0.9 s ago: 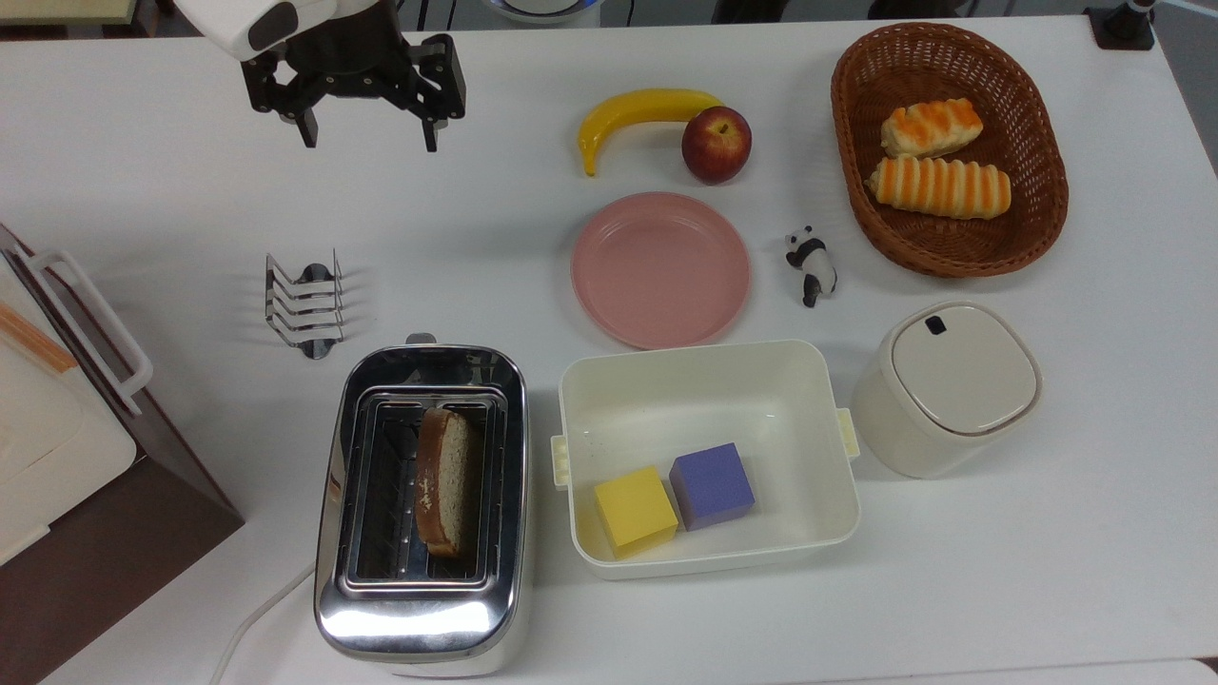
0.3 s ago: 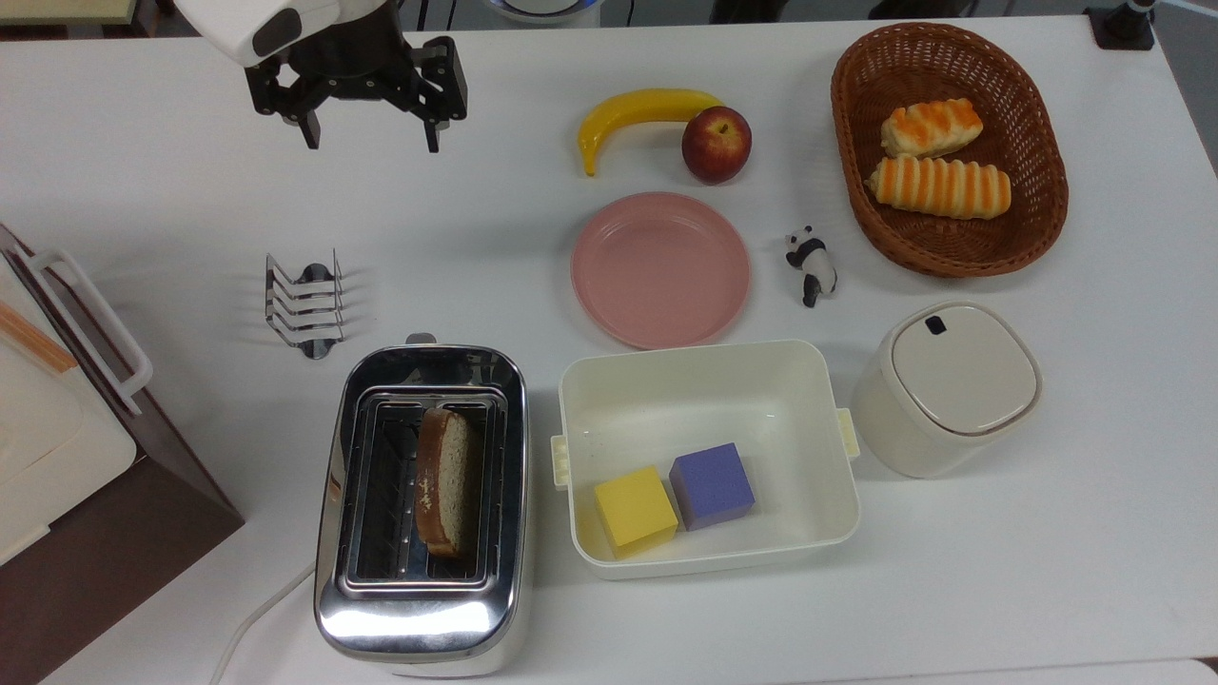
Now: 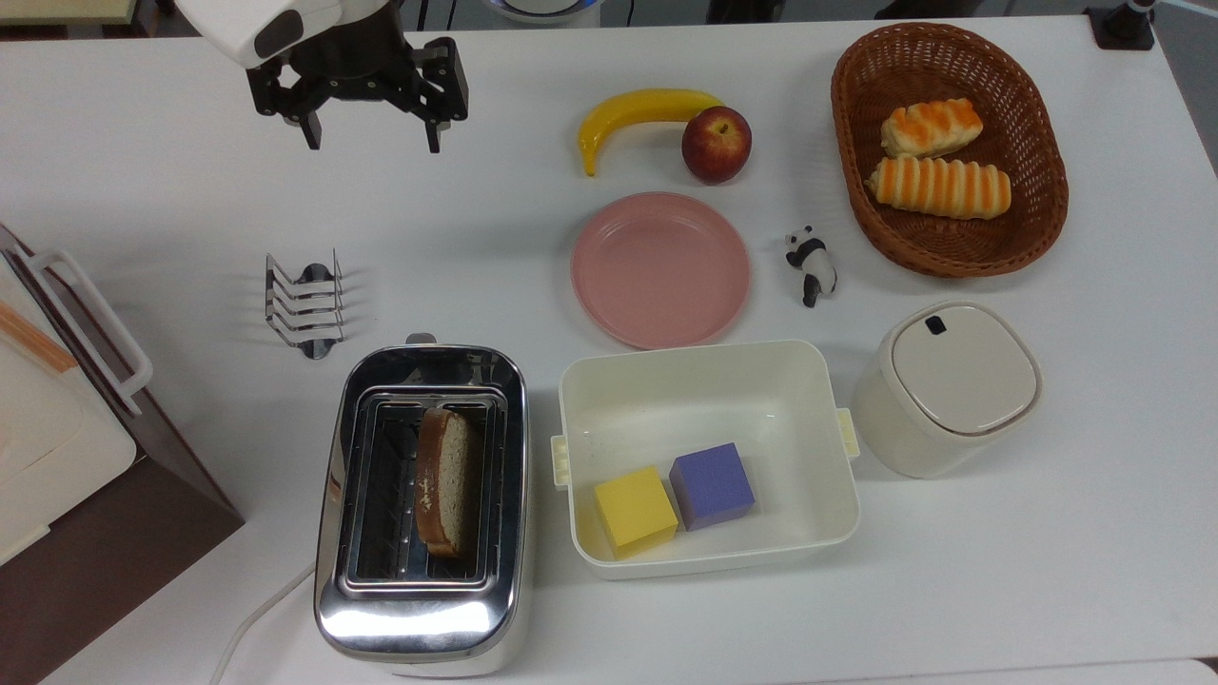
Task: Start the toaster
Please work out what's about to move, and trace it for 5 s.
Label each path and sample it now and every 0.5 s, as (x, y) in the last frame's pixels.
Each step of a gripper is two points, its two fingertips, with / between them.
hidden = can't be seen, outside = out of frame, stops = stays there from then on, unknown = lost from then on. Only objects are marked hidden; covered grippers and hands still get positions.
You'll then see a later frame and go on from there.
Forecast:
gripper: (323, 144)/(431, 146) (323, 144)/(431, 146) (324, 145)/(431, 147) (325, 146)/(432, 148) (340, 153)/(409, 155) (383, 154)/(384, 154) (380, 173)/(381, 173) (385, 250)/(386, 250) (401, 309)/(402, 309) (404, 324)/(405, 324) (410, 342)/(410, 342)

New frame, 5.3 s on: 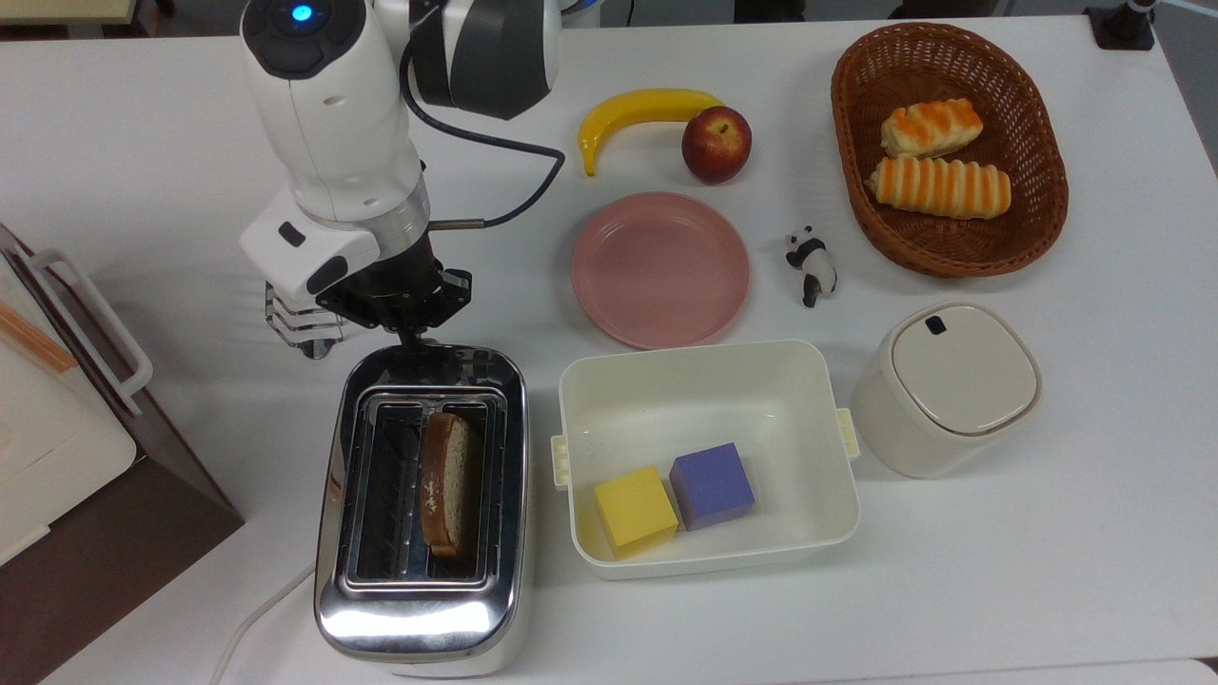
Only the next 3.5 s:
gripper: (414, 346)/(415, 346) (419, 365)/(419, 365) (424, 373)/(424, 373) (423, 374)/(424, 374) (412, 362)/(413, 362) (404, 320)/(406, 320) (371, 271)/(435, 269) (339, 216)/(445, 214)

